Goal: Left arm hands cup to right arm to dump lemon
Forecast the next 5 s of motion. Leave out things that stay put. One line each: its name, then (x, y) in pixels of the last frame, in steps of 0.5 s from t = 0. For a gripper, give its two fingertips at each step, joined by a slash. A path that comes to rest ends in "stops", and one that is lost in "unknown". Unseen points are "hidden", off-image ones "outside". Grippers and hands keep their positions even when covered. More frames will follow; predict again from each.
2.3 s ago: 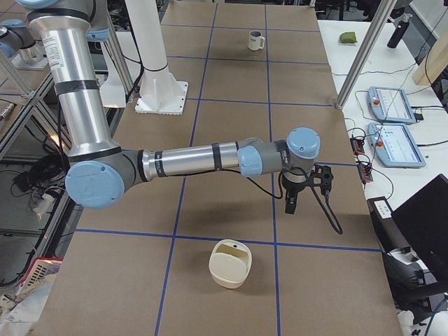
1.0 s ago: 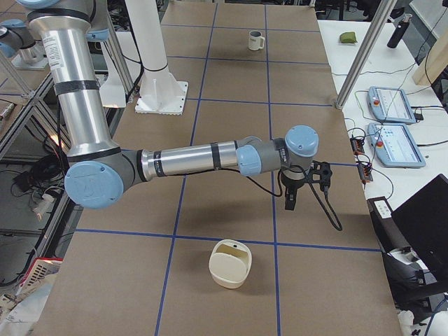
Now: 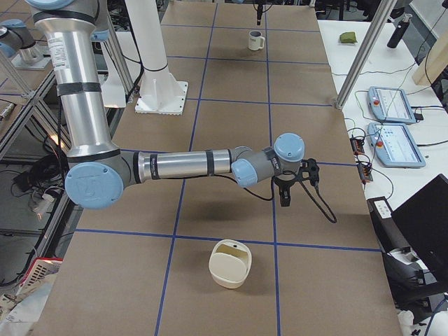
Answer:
white mug: (255, 41) (255, 41) (255, 41) (258, 41) (263, 43) (268, 48) (273, 57) (278, 66) (278, 70) (274, 72) (269, 72)
robot's left gripper: (260, 23)/(259, 28) (256, 30)/(255, 36) (254, 35)/(253, 40) (254, 38)/(254, 38) (262, 35)/(262, 35) (264, 46)/(265, 47) (270, 56)/(270, 57) (273, 64)/(274, 64) (271, 69)/(271, 69) (267, 69)/(267, 69) (260, 69)/(260, 69)
robot's right gripper: (281, 181)/(284, 203) (279, 181)/(282, 202) (278, 181)/(281, 202) (280, 173)/(283, 194) (283, 143)/(284, 161) (276, 115)/(276, 131) (264, 90)/(265, 104) (255, 78)/(258, 91) (252, 73)/(256, 84) stops

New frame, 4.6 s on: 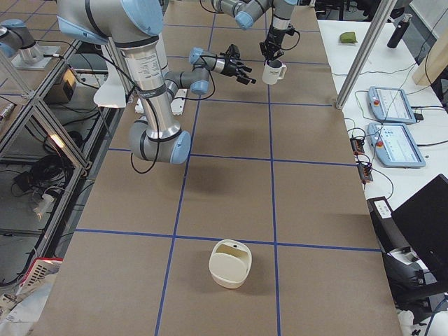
white mug: (273, 72) (268, 72) (263, 73) (260, 73) (258, 72) (257, 73) (256, 74) (256, 75) (263, 93) (265, 127) (262, 165)
robot's left gripper: (266, 68)/(266, 69) (258, 69)/(259, 70) (256, 69)/(256, 70) (252, 67)/(253, 68) (250, 68)/(251, 69) (249, 68)/(250, 69) (247, 67)/(252, 70) (255, 48)/(269, 55) (263, 43)/(277, 48) (264, 44)/(277, 51) (266, 45)/(278, 51)
robot's right gripper: (252, 72)/(256, 82) (252, 72)/(256, 82) (252, 72)/(256, 83) (252, 72)/(256, 83) (253, 71)/(256, 82) (253, 73)/(257, 83) (253, 74)/(257, 84) (253, 77)/(257, 87) (259, 91)/(262, 102) (270, 122)/(274, 136) (258, 164)/(259, 183)

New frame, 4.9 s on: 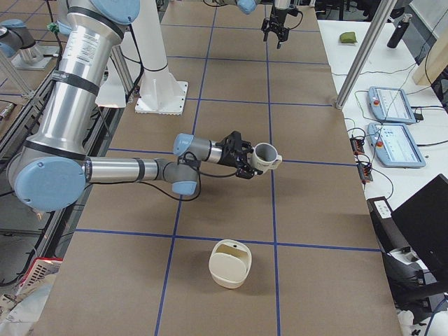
white mug: (265, 158) (248, 197) (242, 213) (243, 217) (242, 221) (239, 227) (238, 228) (238, 226) (238, 224) (250, 204) (265, 181)
robot's right gripper: (261, 155)/(263, 173) (246, 194)/(246, 216) (239, 204)/(235, 226) (247, 202)/(240, 219) (249, 209)/(241, 219) (246, 219)/(238, 219) (243, 225)/(235, 218) (241, 227)/(234, 217) (243, 224)/(236, 212) (262, 203)/(253, 198) (284, 184)/(272, 185)

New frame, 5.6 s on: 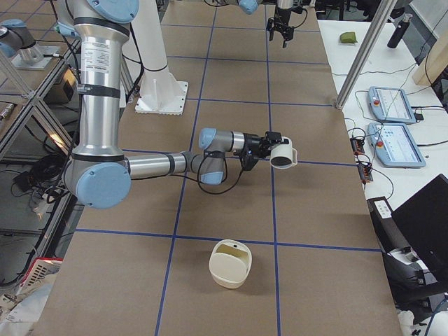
white mug: (282, 153) (281, 120) (274, 99) (269, 91) (267, 87) (266, 83) stops
robot's left gripper: (271, 44)/(283, 51) (272, 46)/(284, 53) (273, 50)/(285, 57) (274, 56)/(286, 63) (266, 64)/(275, 72) (261, 69)/(268, 76) (260, 70)/(267, 76) (259, 72)/(265, 77) (259, 72)/(264, 77) stops
robot's right gripper: (289, 143)/(279, 154) (285, 110)/(278, 125) (271, 95)/(270, 110) (265, 90)/(268, 101) (264, 89)/(267, 98) (264, 83)/(267, 93) stops

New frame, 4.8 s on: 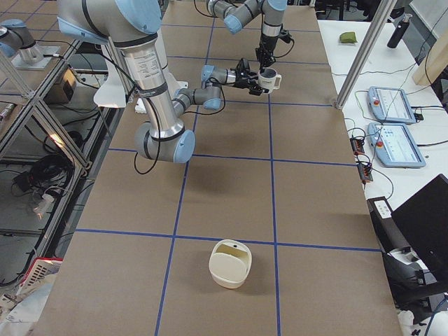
white mug: (268, 81) (267, 80) (267, 78) (274, 68) (263, 56) (253, 44) (248, 39) (243, 34) (241, 35) (239, 37) (237, 38)
robot's left gripper: (261, 74)/(262, 75) (261, 74)/(261, 74) (261, 72)/(262, 73) (267, 62)/(268, 62) (261, 49)/(261, 50) (251, 38)/(251, 38) (250, 30)/(250, 30) (245, 27)/(245, 27) (240, 30)/(240, 30) (239, 31)/(239, 32) (247, 20)/(245, 24)
robot's right gripper: (266, 81)/(269, 91) (266, 82)/(269, 93) (263, 86)/(266, 97) (261, 91)/(264, 102) (265, 101)/(268, 113) (276, 112)/(280, 125) (282, 124)/(288, 139) (282, 133)/(288, 150) (284, 135)/(289, 153) (284, 136)/(290, 154) (284, 145)/(290, 164)

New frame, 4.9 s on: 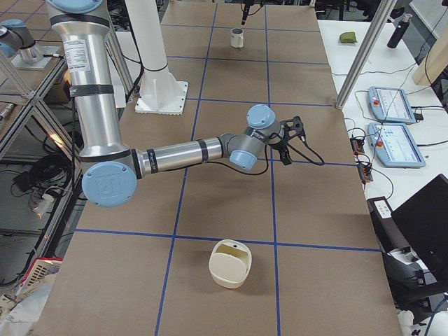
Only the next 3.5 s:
robot's left gripper: (244, 23)/(243, 27) (252, 9)/(250, 15) (255, 5)/(252, 11) (257, 1)/(255, 7) outside/(257, 3) stops
robot's right gripper: (285, 142)/(290, 161) (277, 163)/(285, 182) (273, 178)/(281, 198) (264, 190)/(273, 212) (247, 197)/(255, 220) (244, 200)/(252, 224) stops

